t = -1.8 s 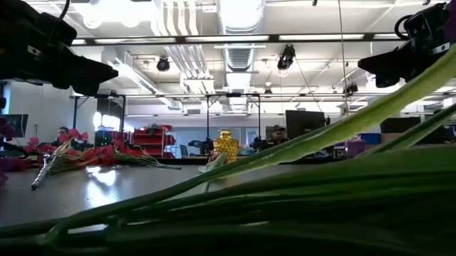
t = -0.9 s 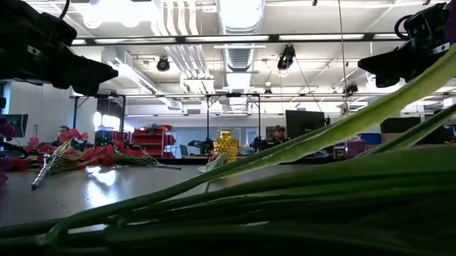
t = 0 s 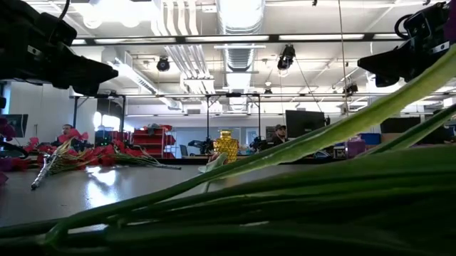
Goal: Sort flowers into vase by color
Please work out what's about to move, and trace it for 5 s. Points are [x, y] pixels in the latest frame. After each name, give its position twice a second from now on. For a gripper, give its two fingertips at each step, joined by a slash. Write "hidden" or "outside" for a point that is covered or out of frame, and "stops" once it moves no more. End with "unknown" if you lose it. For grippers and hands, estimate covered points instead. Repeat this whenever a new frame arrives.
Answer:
purple tulip: [212, 166] [212, 166] [212, 166] [212, 166] [212, 166] [212, 166] [210, 166] [210, 167] [210, 160] [206, 123] [203, 85]
right gripper: [358, 62]/[359, 65] [347, 72]/[348, 75] [323, 88]/[324, 91] [263, 109]/[275, 114] [204, 129]/[226, 137] [189, 156]/[212, 160] [195, 164]/[208, 166] [199, 166]/[212, 167] [202, 161]/[215, 160] [201, 122]/[210, 122] [199, 82]/[204, 84]

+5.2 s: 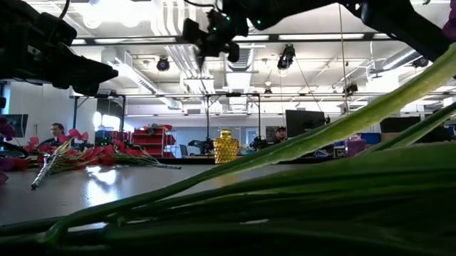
purple tulip: [202, 70] [205, 75] [209, 81] [212, 87] [219, 92] [226, 91] [223, 90] stops
left gripper: [118, 74]/[113, 69] [118, 74]/[113, 68] [118, 74]/[113, 67] [118, 74]/[113, 65] [118, 71]/[113, 62] [114, 60]/[108, 51] [111, 42]/[106, 34] [106, 38]/[103, 31] [97, 38]/[95, 33] [89, 57]/[90, 51] [84, 73]/[86, 66]
right gripper: [199, 67]/[202, 68] [202, 72]/[205, 74] [206, 78]/[209, 79] [209, 83]/[213, 85] [215, 89]/[221, 90] [223, 88]/[237, 90] [221, 81]/[236, 87] [218, 78]/[230, 86] [217, 71]/[231, 81] [242, 67]/[258, 75] [291, 65]/[313, 72]

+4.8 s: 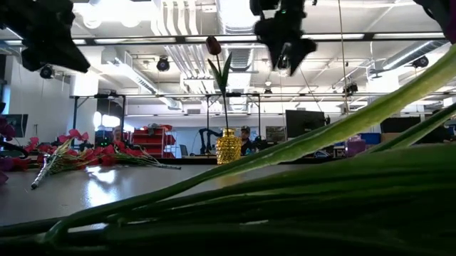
purple tulip: hidden hidden hidden hidden [438, 135] [438, 145] [438, 152] [390, 96] [304, 67] [266, 66] [243, 70]
purple flower bunch with long leaves: [306, 191] [306, 191] [306, 191] [303, 191] [296, 189] [301, 191] [304, 192] stops
left gripper: [86, 71]/[90, 65] [80, 75]/[81, 67] [63, 65]/[66, 57] [88, 42]/[86, 30] [114, 23]/[108, 9] [104, 11]/[96, 4] [96, 1]/[87, 0] outside outside outside outside
right gripper: [273, 70]/[291, 76] [318, 58]/[346, 66] outside outside [435, 128]/[455, 128] [437, 143]/[452, 144] [436, 154]/[446, 155] [382, 99]/[388, 100] [297, 56]/[302, 57] [261, 48]/[266, 50] [240, 47]/[244, 49]

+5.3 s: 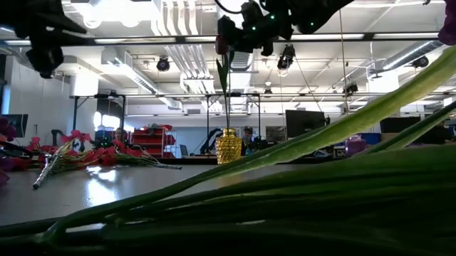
purple tulip: [229, 73] [229, 80] [232, 86] [235, 87] [242, 91] stops
purple flower bunch: [4, 149] [4, 149] [4, 149] [4, 149] [4, 149] [4, 149] [7, 149] [26, 146] [93, 70] [161, 69] [183, 71]
red flower bunch: [60, 158] [60, 158] [60, 158] [60, 158] [60, 158] [60, 158] [60, 158] [60, 158] [103, 158] stops
left gripper: [86, 42]/[86, 31] [71, 74]/[74, 61] [62, 92]/[66, 73] [18, 90]/[21, 64] outside outside outside [11, 153]/[14, 146] [110, 70]/[113, 65] [169, 63]/[171, 58] [187, 63]/[188, 59]
right gripper: [227, 46]/[231, 49] [226, 55]/[230, 58] [226, 57]/[234, 63] [224, 52]/[240, 57] [225, 37]/[240, 46] [227, 18]/[242, 27] outside outside outside outside outside

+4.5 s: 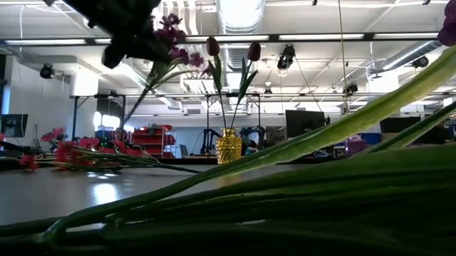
purple flower bunch: [161, 69] [183, 71] [205, 73] [216, 75] [217, 81] [217, 88] [217, 94] [217, 100] stops
left gripper: [169, 63]/[171, 58] [187, 63]/[188, 59] [205, 64]/[205, 59] [215, 66]/[215, 61] [216, 73]/[215, 63] [197, 64]/[192, 50] [165, 46]/[155, 29] [133, 28]/[118, 8] [106, 27]/[90, 7] [123, 49]/[112, 29] [202, 97]/[206, 81]

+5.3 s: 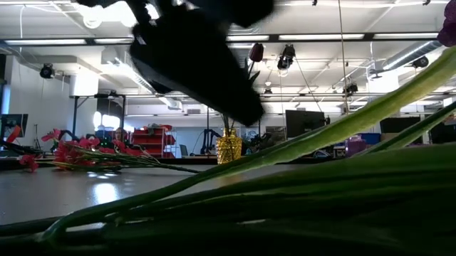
purple tulip: [221, 87] hidden [221, 87] [221, 87] [221, 87] [221, 87] [221, 87] [221, 87] [219, 90] [213, 95] [212, 95]
purple tulip: [244, 91] [244, 91] [244, 91] [244, 91] [244, 91] [244, 91] [244, 91] [244, 91] [242, 94] [236, 100] [239, 96]
purple flower bunch: [217, 101] hidden [217, 101] [217, 101] [217, 101] [217, 101] [217, 101] [217, 101] [215, 103] [209, 108] [209, 110]
purple flower bunch with long leaves: [304, 192] [313, 193] [239, 75] [216, 11] [214, 3] [223, 2] [253, 18] [268, 48] [250, 69] [245, 72] [260, 48]
left gripper: [249, 125]/[263, 112] [289, 255]/[317, 245] [219, 90]/[228, 87] [215, 14]/[217, 9] [212, 2]/[212, 0] [212, 7]/[206, 0] [192, 35]/[191, 20] [163, 69]/[168, 47] [135, 92]/[142, 71] [104, 117]/[116, 100] [108, 113]/[118, 96]
right gripper: outside outside outside [285, 1]/[282, 26] [217, 0]/[219, 3] [223, 0]/[226, 2] [253, 17]/[255, 20] [267, 43]/[269, 48] [249, 59]/[251, 64] [245, 63]/[247, 68] [260, 41]/[262, 46]

